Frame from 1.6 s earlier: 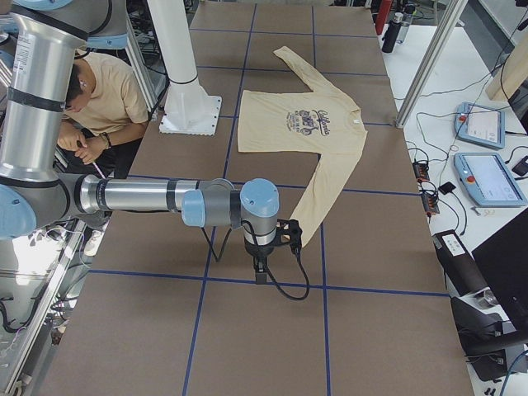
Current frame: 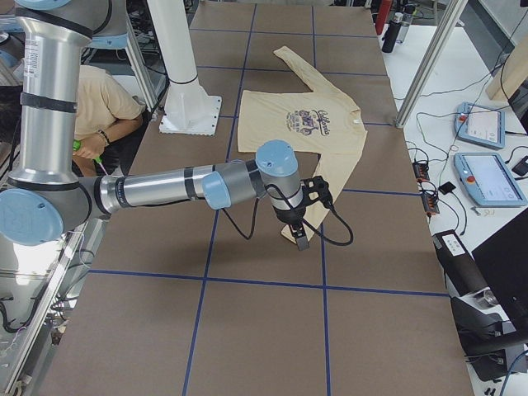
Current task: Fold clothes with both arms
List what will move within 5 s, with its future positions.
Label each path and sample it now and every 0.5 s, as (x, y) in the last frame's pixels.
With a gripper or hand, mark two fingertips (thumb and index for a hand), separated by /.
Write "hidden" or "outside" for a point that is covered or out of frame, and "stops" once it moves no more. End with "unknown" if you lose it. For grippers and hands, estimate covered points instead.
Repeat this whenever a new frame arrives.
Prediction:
hand on the left: (78, 145)/(73, 151) outside outside outside outside outside outside (45, 174)/(43, 186) (42, 172)/(45, 183) (40, 170)/(46, 179) (43, 171)/(48, 179)
robot's right gripper: (293, 222)/(303, 247) (304, 213)/(317, 237) (304, 210)/(311, 233) (301, 228)/(306, 248) (300, 229)/(304, 246) (302, 232)/(304, 245) (301, 236)/(303, 246) (300, 237)/(303, 249) (302, 241)/(303, 247) (304, 240)/(304, 240) (315, 212)/(315, 212)

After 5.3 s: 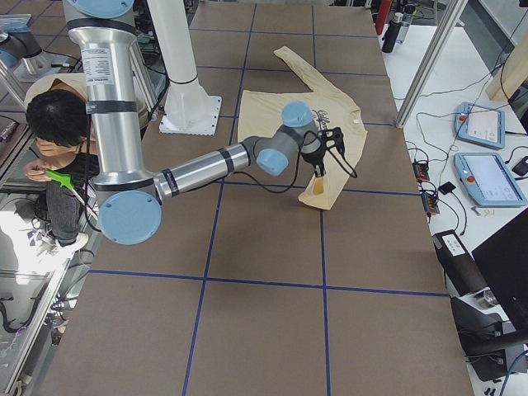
yellow long-sleeve shirt: (309, 129) (308, 124) (307, 119) (306, 116) stops
robot's left gripper: outside outside outside outside outside outside outside outside/(310, 4) (306, 16)/(301, 23) (294, 32)/(291, 38) (290, 38)/(288, 44)
robot's right gripper: (323, 175)/(323, 175) (331, 112)/(331, 112) (344, 78)/(344, 78) (335, 61)/(335, 61) (326, 59)/(326, 59) (330, 55)/(330, 60) (339, 47)/(338, 59) (339, 69)/(342, 83) (326, 117)/(334, 133) (317, 152)/(327, 171) (315, 157)/(325, 176)

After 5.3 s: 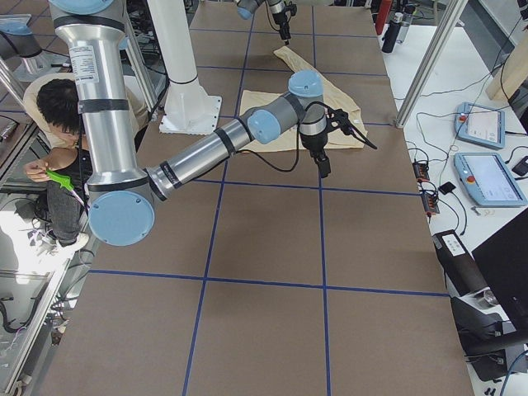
robot's left gripper: (289, 41)/(287, 47) (287, 46)/(285, 51) (286, 48)/(285, 52) (286, 48)/(284, 52) (286, 49)/(284, 51) (284, 48)/(284, 48) (293, 37)/(293, 37) (311, 31)/(311, 32) (330, 51)/(330, 51) (344, 91)/(344, 91) (341, 116)/(341, 116)

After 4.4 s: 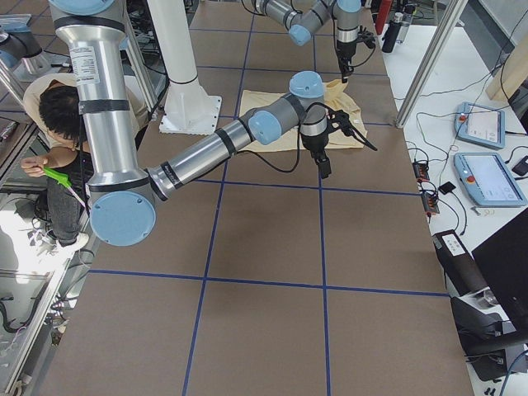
hand on the right: (45, 156)/(41, 163) (45, 156)/(42, 163) (46, 156)/(42, 163) (46, 157)/(42, 163) (46, 157)/(42, 163) (46, 157)/(42, 163) (53, 140)/(47, 144) (59, 124)/(52, 124) (60, 121)/(50, 120) (60, 117)/(49, 118) (66, 118)/(54, 118)
robot's left gripper: (343, 85)/(343, 85) (341, 114)/(341, 114) (342, 117)/(346, 120) (331, 108)/(338, 115) (307, 78)/(308, 85) (286, 58)/(286, 64) (265, 65)/(265, 72) (255, 79)/(255, 85) (250, 87)/(250, 92) (246, 90)/(245, 94) (245, 91)/(244, 95)
robot's right gripper: (315, 158)/(325, 177) (315, 158)/(325, 177) (315, 158)/(325, 177) (314, 148)/(322, 167) (298, 124)/(301, 143) (270, 114)/(270, 131) (259, 115)/(258, 131) stops

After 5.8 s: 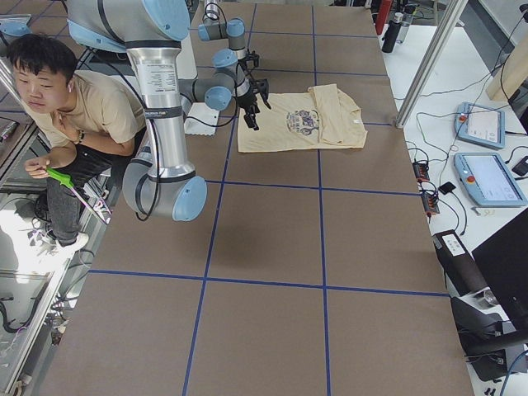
yellow long-sleeve shirt: (301, 120) (301, 120) (301, 120) (301, 120) (301, 120) (301, 120) (301, 120) (301, 120) (301, 120) (297, 118) (292, 114)
hand on the right: (59, 113)/(50, 111) (60, 113)/(51, 112) (61, 113)/(52, 112) (68, 115)/(57, 115) (72, 116)/(60, 117) (72, 117)/(60, 117) (72, 117)/(60, 117) (70, 116)/(58, 117) (67, 116)/(57, 116) (68, 117)/(55, 118) (68, 120)/(54, 121)
robot's left gripper: (243, 93)/(243, 96) (242, 94)/(242, 94) (243, 92)/(243, 92) (243, 90)/(243, 90) (243, 90)/(243, 90) (243, 90)/(243, 90) (243, 90)/(243, 90) (243, 90)/(243, 90) (243, 90)/(243, 90) (243, 89)/(243, 89) (232, 68)/(232, 68)
robot's right gripper: (258, 114)/(257, 130) (258, 113)/(257, 129) (258, 115)/(257, 130) (254, 124)/(253, 139) (253, 139)/(252, 149) (249, 145)/(249, 154) (245, 145)/(244, 152) (244, 148)/(244, 154) (244, 149)/(244, 153) (244, 143)/(244, 144) (231, 116)/(231, 116)

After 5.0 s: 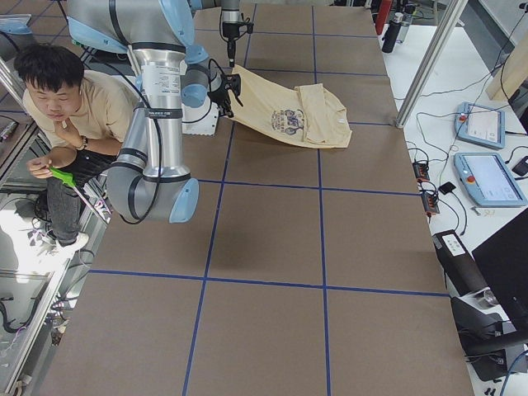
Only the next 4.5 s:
yellow long-sleeve shirt: (292, 114) (277, 114) (268, 114) (274, 115) (280, 116) stops
hand on the right: (68, 120)/(54, 120) (65, 129)/(54, 132) (62, 139)/(55, 144) (60, 150)/(55, 157) (58, 162)/(56, 169) (67, 170)/(66, 179) (74, 177)/(73, 187) stops
robot's left gripper: (232, 68)/(232, 68) (215, 47)/(215, 47) (236, 62)/(236, 62) (261, 67)/(261, 67) (276, 65)/(276, 65) (288, 75)/(288, 75) (294, 85)/(294, 85) (293, 74)/(293, 80) (278, 72)/(277, 80) (261, 85)/(261, 92)
robot's right gripper: (231, 116)/(231, 117) (207, 99)/(207, 99) (233, 107)/(233, 107) (264, 111)/(264, 112) (285, 114)/(285, 115) (293, 123)/(293, 124) (299, 134)/(299, 135) (305, 127)/(305, 137) (305, 121)/(306, 136) (305, 120)/(306, 136)

